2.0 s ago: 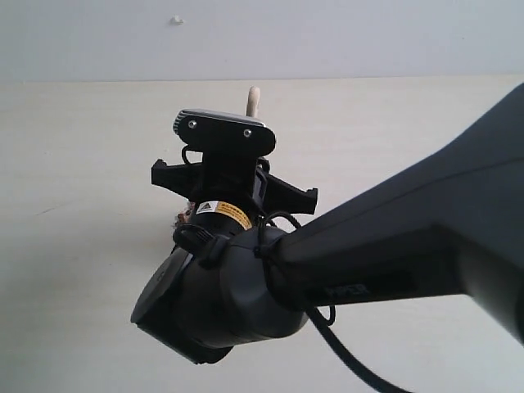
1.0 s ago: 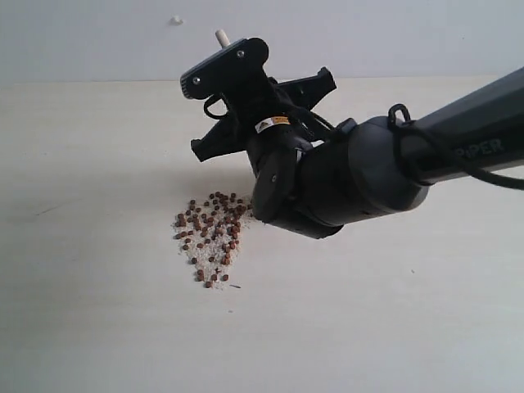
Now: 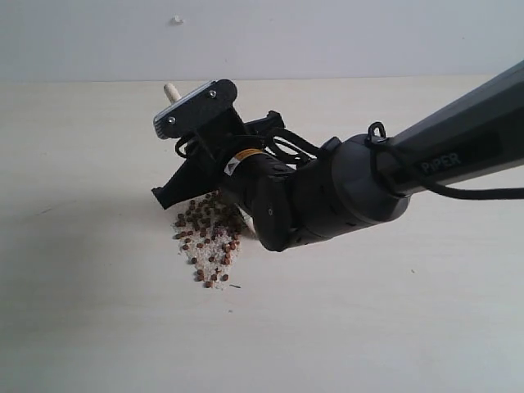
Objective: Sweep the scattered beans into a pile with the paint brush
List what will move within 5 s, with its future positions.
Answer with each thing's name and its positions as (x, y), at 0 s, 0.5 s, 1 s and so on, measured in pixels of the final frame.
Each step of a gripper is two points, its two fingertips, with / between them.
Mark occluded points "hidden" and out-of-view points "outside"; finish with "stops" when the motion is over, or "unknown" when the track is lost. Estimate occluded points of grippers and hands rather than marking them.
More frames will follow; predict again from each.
white paint brush: (233, 192) (201, 162) (177, 139) (184, 146) (192, 164) (198, 170) (176, 163) (165, 180) (172, 114) (142, 103) hidden
robot's right gripper: (190, 145)/(198, 139) (183, 112)/(191, 105) (129, 129)/(130, 117) (159, 140)/(157, 130) (170, 159)/(168, 150) (168, 152)/(168, 146) (152, 134)/(150, 124) (136, 179)/(133, 169) (119, 66)/(121, 58) (106, 18)/(117, 17) (100, 95)/(113, 95)

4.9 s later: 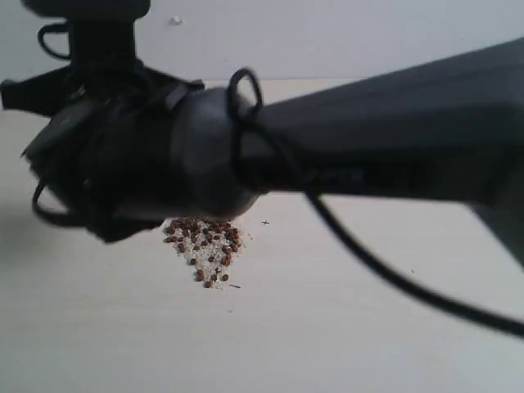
white paint brush: hidden (117, 179) (146, 188) (166, 185) (140, 168) (102, 145) (101, 159) (154, 234) (178, 277) (193, 254) (203, 234)
robot's right gripper: (102, 71)/(116, 71) (117, 129)/(129, 129) (144, 142)/(155, 143) (166, 137)/(176, 137) (150, 128)/(161, 128) (64, 73)/(77, 68) (26, 70)/(38, 64) (146, 215)/(149, 205) (145, 238)/(147, 229) (171, 209)/(173, 201) (174, 197)/(177, 189)

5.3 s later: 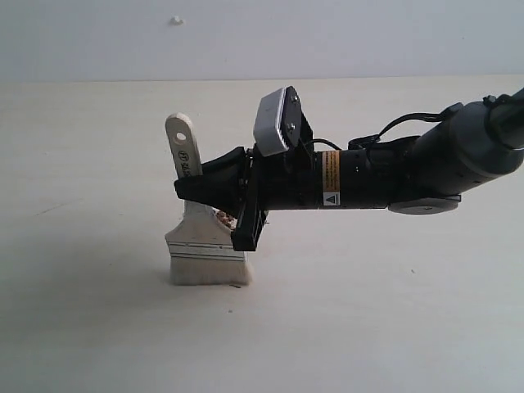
white paint brush: (203, 224) (204, 233) (205, 242) (207, 235) (211, 224) (225, 171) (283, 165) (324, 140) (332, 141) (307, 203) (235, 201)
robot's right gripper: (175, 188)/(179, 180) (175, 167)/(179, 159) (163, 193)/(166, 185) (180, 217)/(182, 208) (178, 195)/(180, 186) (161, 177)/(163, 167) (256, 120)/(264, 114) (346, 70)/(357, 66) (321, 57)/(334, 54) (284, 145)/(294, 142) (214, 146)/(224, 143)

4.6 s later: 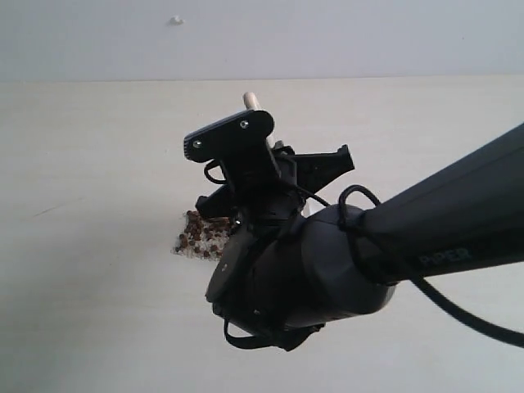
white paint brush: (293, 208) (237, 190) (246, 149) (281, 136) (320, 210) (296, 265) (295, 282) (302, 287) (314, 279) (324, 273) (324, 273)
robot's right gripper: (266, 152)/(276, 148) (207, 146)/(217, 143) (203, 123)/(214, 120) (258, 93)/(268, 84) (286, 139)/(294, 141) (280, 219)/(287, 222) (281, 215)/(287, 219) (277, 225)/(283, 229) (283, 223)/(290, 227) (312, 176)/(344, 189) (431, 87)/(447, 91)

